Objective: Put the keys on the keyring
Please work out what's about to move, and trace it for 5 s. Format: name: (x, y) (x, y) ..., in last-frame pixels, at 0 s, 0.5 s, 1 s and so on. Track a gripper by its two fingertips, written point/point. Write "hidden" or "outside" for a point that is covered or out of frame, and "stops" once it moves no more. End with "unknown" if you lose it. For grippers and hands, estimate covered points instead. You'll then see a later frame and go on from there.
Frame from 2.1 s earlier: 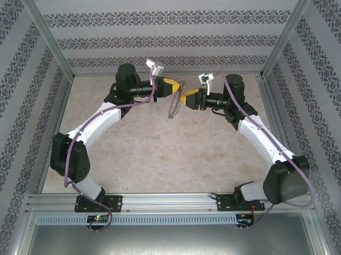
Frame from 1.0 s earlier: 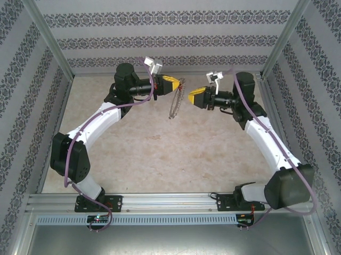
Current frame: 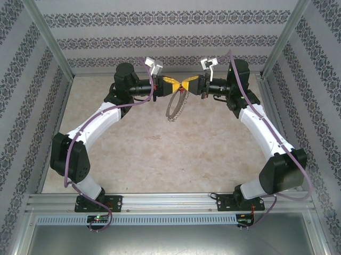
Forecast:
oval metal keyring plate with small rings: (177, 103) (178, 99) (174, 104) (172, 107) (175, 109) (172, 109) (169, 106) (173, 102) (176, 96) (178, 94) (177, 93)
key with red tag: (182, 90) (183, 87) (181, 90) (179, 93) (177, 95) (177, 94) (177, 93) (179, 89) (181, 85) (181, 83) (178, 85)
robot's left gripper: (179, 85)/(179, 85) (173, 75)/(176, 83) (170, 83)/(172, 89) (171, 87)/(172, 94) (174, 87)/(173, 93) (176, 90)/(175, 93) (176, 89)/(176, 91) (177, 87)/(177, 87) (177, 81)/(177, 81) stops
robot's right gripper: (182, 84)/(182, 83) (182, 81)/(182, 81) (181, 86)/(181, 86) (180, 88)/(180, 88) (175, 90)/(175, 90) (175, 89)/(175, 89) (175, 88)/(175, 88) (176, 87)/(178, 81) (185, 95)/(188, 91) (184, 83)/(187, 80) (182, 82)/(182, 82)

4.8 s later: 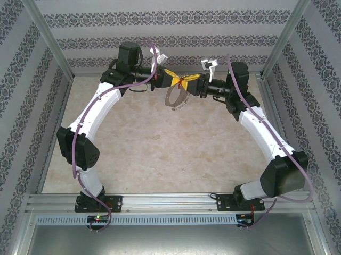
oval metal keyring plate with small rings: (177, 94) (176, 93) (179, 98) (178, 101) (175, 100) (174, 98) (175, 100) (176, 101) stops
key with red tag: (180, 84) (173, 87) (182, 85) (183, 88) (181, 89) (181, 89) (182, 89) (182, 89) (182, 89) (181, 92) (181, 95)
robot's left gripper: (178, 80)/(178, 80) (178, 79)/(178, 79) (179, 79)/(179, 79) (180, 80)/(180, 80) (181, 82)/(181, 82) (181, 81)/(181, 81) (182, 82)/(182, 82) (182, 81)/(182, 81) (182, 81)/(182, 81) (180, 77)/(181, 81) (173, 71)/(174, 80)
robot's right gripper: (182, 83)/(184, 81) (181, 83)/(181, 83) (178, 92)/(179, 91) (184, 83)/(185, 81) (181, 81)/(182, 79) (182, 79)/(182, 79) (184, 85)/(186, 82) (184, 82)/(185, 80) (182, 81)/(183, 81) (182, 81)/(182, 81) (183, 86)/(183, 85)

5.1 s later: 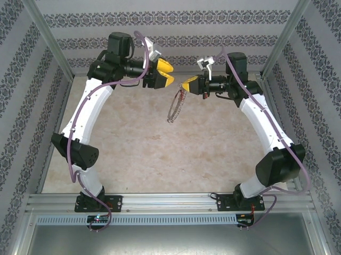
oval metal keyring plate with small rings: (177, 103) (175, 107) (173, 110) (173, 110) (173, 111) (173, 110) (180, 104) (173, 101) (175, 97) (170, 97) (170, 99)
key with red tag: (181, 95) (179, 99) (178, 101) (177, 101) (177, 101) (177, 101) (181, 95) (179, 90) (179, 88) (176, 90) (176, 91)
robot's left gripper: (172, 70)/(173, 80) (174, 83)/(174, 89) (174, 86)/(174, 92) (175, 89)/(175, 92) (176, 90)/(175, 93) (176, 93)/(176, 93) (179, 86)/(179, 86) (178, 79)/(178, 79) stops
robot's right gripper: (183, 86)/(183, 86) (179, 93)/(179, 93) (178, 93)/(178, 93) (177, 93)/(177, 93) (177, 93)/(177, 93) (177, 92)/(177, 92) (186, 99)/(189, 95) (180, 101)/(185, 95) (175, 93)/(179, 88) (170, 90)/(170, 89) (177, 97)/(180, 92)

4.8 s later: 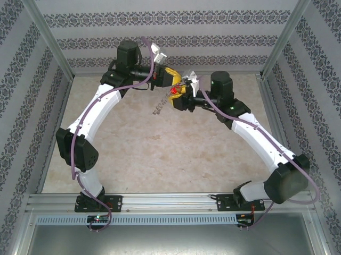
oval metal keyring plate with small rings: (167, 98) (174, 100) (180, 101) (178, 99) (178, 99) (179, 100) (180, 100) (179, 99) (177, 99) (180, 99) (180, 99)
key with red tag: (174, 91) (180, 91) (184, 91) (181, 92) (182, 92) (182, 92) (180, 92) (181, 92) (180, 93) (181, 94) (183, 94)
robot's right gripper: (169, 99)/(172, 93) (189, 84)/(191, 81) (184, 77)/(186, 75) (184, 77)/(185, 74) (184, 80)/(185, 77) (189, 87)/(191, 83) (187, 85)/(188, 81) (187, 88)/(189, 85) (183, 93)/(184, 89) (179, 91)/(180, 89) (182, 90)/(182, 90)

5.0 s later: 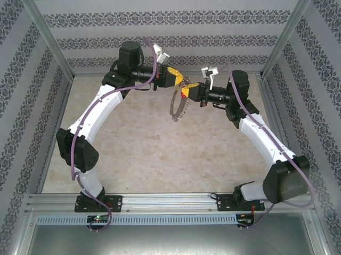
oval metal keyring plate with small rings: (180, 99) (185, 107) (185, 97) (182, 86) (177, 83) (174, 82) (173, 82) (172, 87) (170, 88) (167, 89) (166, 89)
key with red tag: (183, 94) (188, 98) (188, 85) (185, 74) (178, 72) (175, 73) (175, 76) (173, 80) (173, 83) (173, 88) (174, 89)
robot's left gripper: (182, 77)/(182, 78) (179, 73)/(181, 77) (163, 81)/(169, 76) (165, 91)/(164, 76) (170, 88)/(166, 73) (170, 82)/(164, 67) (168, 79)/(162, 64) (168, 77)/(163, 67) (169, 79)/(164, 68) (168, 74)/(167, 71) (168, 74)/(168, 71)
robot's right gripper: (183, 90)/(183, 90) (188, 96)/(188, 96) (189, 79)/(189, 79) (185, 68)/(185, 68) (176, 67)/(176, 67) (177, 69)/(177, 69) (175, 70)/(175, 70) (172, 77)/(172, 77) (171, 78)/(171, 78) (172, 83)/(172, 83) (173, 83)/(174, 83)

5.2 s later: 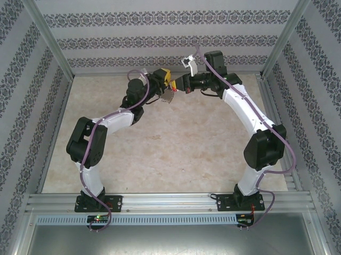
oval metal keyring plate with small rings: (166, 88) (163, 88) (156, 100) (157, 111) (160, 114) stops
key with red tag: (174, 89) (174, 93) (173, 109) (172, 122) (175, 127) (174, 128) stops
robot's left gripper: (168, 74)/(168, 71) (169, 69)/(169, 67) (165, 87)/(168, 85) (167, 107)/(170, 106) (169, 112)/(172, 112) (170, 113)/(173, 113) (168, 112)/(174, 111) (160, 112)/(177, 109) (162, 98)/(179, 97) (117, 99)/(137, 99) (94, 123)/(113, 121)
robot's right gripper: (173, 84)/(173, 84) (173, 85)/(173, 85) (172, 106)/(172, 106) (171, 120)/(171, 120) (175, 124)/(175, 124) (175, 127)/(177, 128) (178, 125)/(182, 128) (178, 121)/(183, 124) (182, 111)/(191, 115) (221, 104)/(240, 107) (223, 119)/(241, 121)

